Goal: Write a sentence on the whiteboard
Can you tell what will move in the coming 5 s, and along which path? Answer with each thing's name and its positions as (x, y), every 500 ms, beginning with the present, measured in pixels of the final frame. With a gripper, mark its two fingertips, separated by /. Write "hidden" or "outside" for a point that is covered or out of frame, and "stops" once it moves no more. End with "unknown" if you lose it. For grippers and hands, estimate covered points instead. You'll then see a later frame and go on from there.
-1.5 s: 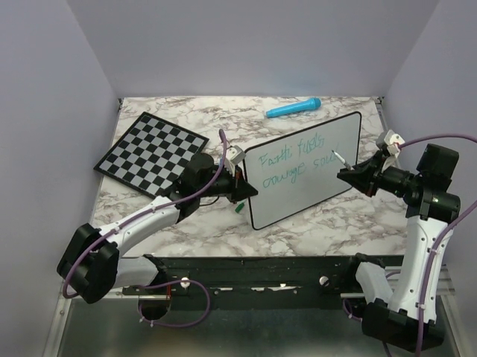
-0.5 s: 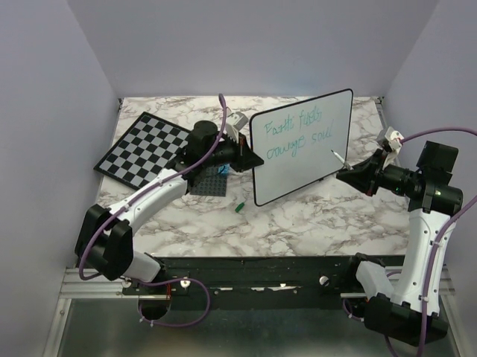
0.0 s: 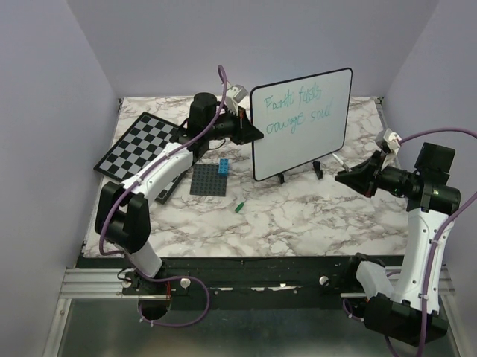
whiteboard with green writing: (300, 122) (298, 123) (295, 124) (303, 142) (299, 135) (289, 125) (287, 128) (286, 129) (282, 130) stops
robot's left gripper: (263, 133)/(263, 133) (254, 134)/(254, 134) (250, 132)/(250, 132) (248, 137)/(248, 137) (245, 130)/(245, 130) (243, 125)/(243, 125) (238, 139)/(238, 139) (235, 143)/(236, 143) (231, 142)/(233, 144) (229, 141)/(235, 144) (226, 138)/(236, 144)

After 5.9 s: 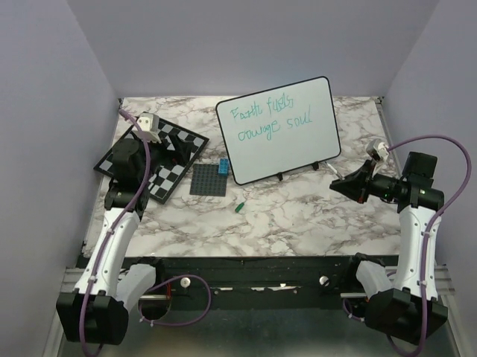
white marker pen: (339, 175) (338, 176) (338, 176) (338, 176) (338, 176) (337, 176) (335, 182) (316, 195) (305, 202) (297, 207) (294, 209)
robot's left gripper: (170, 139)/(192, 142) (179, 178)/(199, 178) (215, 202)/(232, 207) (239, 210)/(245, 213) (241, 206)/(244, 208) (243, 210)/(243, 210) (258, 223)/(258, 223) (260, 224)/(260, 224) (260, 224)/(260, 224) (261, 221)/(261, 221) (264, 223)/(264, 223)
robot's right gripper: (332, 183)/(332, 182) (331, 184)/(332, 183) (331, 184)/(332, 183) (331, 184)/(332, 183) (331, 184)/(332, 183) (331, 185)/(331, 185) (331, 192)/(331, 191) (310, 208)/(310, 208) (296, 223)/(296, 223) (290, 228)/(290, 228) (289, 227)/(289, 227)

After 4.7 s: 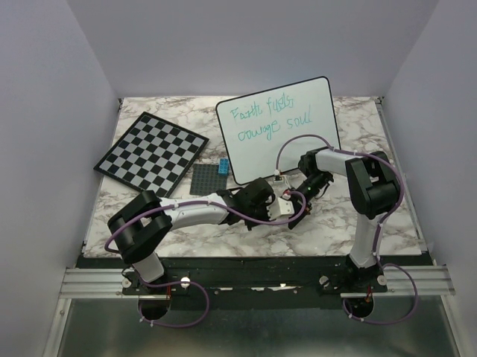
robot's left gripper: (263, 222)/(263, 222) (264, 222)/(264, 222) (264, 223)/(264, 223) (265, 223)/(265, 223) (272, 220)/(272, 220) (273, 219)/(274, 220) (275, 206)/(277, 212) (262, 209)/(266, 222) (269, 212)/(271, 223) (276, 220)/(276, 220) (279, 219)/(279, 219)

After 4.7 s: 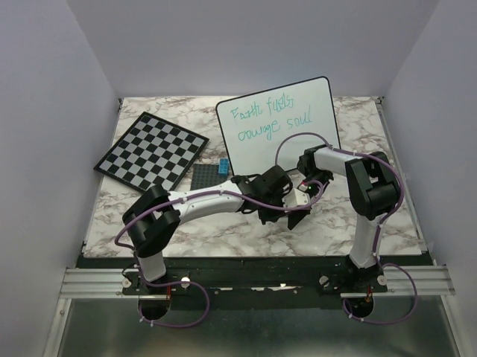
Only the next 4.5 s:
white marker pen: (294, 209) (297, 208) (311, 205) (315, 210) stops
robot's left gripper: (278, 220)/(278, 220) (281, 211)/(283, 218) (236, 172)/(253, 193) (190, 172)/(214, 185) (167, 173)/(193, 178) (162, 173)/(188, 175) (163, 171)/(189, 174) stops
robot's right gripper: (288, 228)/(288, 228) (292, 225)/(292, 224) (312, 215)/(313, 214) (325, 206)/(333, 195) (347, 169)/(374, 160) (358, 149)/(385, 153) stops

